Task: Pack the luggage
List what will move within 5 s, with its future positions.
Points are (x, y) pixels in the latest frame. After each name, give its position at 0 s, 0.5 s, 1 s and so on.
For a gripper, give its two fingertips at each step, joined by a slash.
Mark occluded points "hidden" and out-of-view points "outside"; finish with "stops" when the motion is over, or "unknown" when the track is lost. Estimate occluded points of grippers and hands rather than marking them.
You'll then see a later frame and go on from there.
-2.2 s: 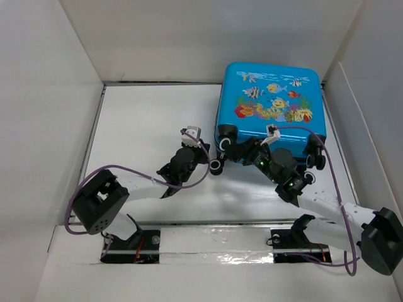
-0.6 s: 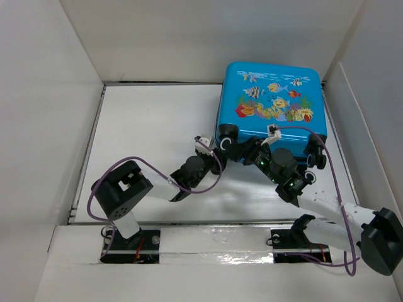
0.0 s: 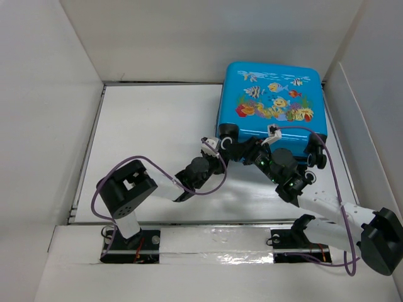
robot's left gripper: (226, 152)/(230, 153) (222, 153)/(230, 155) (210, 151)/(219, 153) (215, 145)/(222, 146) (218, 148)/(228, 150) (206, 149)/(213, 150) (212, 142)/(218, 143) (215, 144)/(221, 145) (226, 158)/(231, 161) (224, 152)/(230, 153) (225, 152)/(230, 153)

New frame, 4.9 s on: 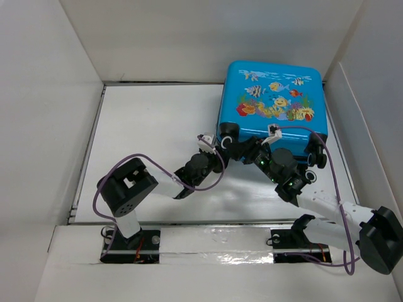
robot's left gripper: (225, 151)/(230, 153) (221, 154)/(228, 156) (223, 150)/(230, 151) (224, 151)/(226, 151) (220, 143)/(221, 144) (222, 152)/(223, 152) (225, 154)/(229, 156) (227, 151)/(229, 151) (225, 151)/(226, 151) (219, 151)/(220, 152) (211, 144)/(212, 144)
robot's right gripper: (225, 144)/(233, 144) (225, 144)/(233, 144) (226, 143)/(233, 144) (226, 144)/(233, 144) (226, 144)/(233, 145) (227, 145)/(234, 145) (227, 145)/(234, 145) (227, 145)/(234, 145) (228, 145)/(235, 145) (229, 148)/(236, 148) (232, 152)/(239, 152)

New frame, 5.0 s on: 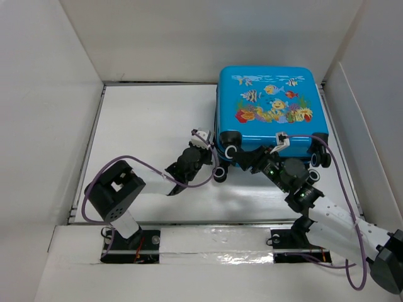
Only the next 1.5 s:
robot's left gripper: (210, 144)/(212, 144) (212, 132)/(214, 133) (171, 130)/(191, 125) (154, 134)/(170, 135)
robot's right gripper: (232, 152)/(239, 152) (236, 156)/(242, 155) (232, 157)/(236, 155) (277, 146)/(289, 137)

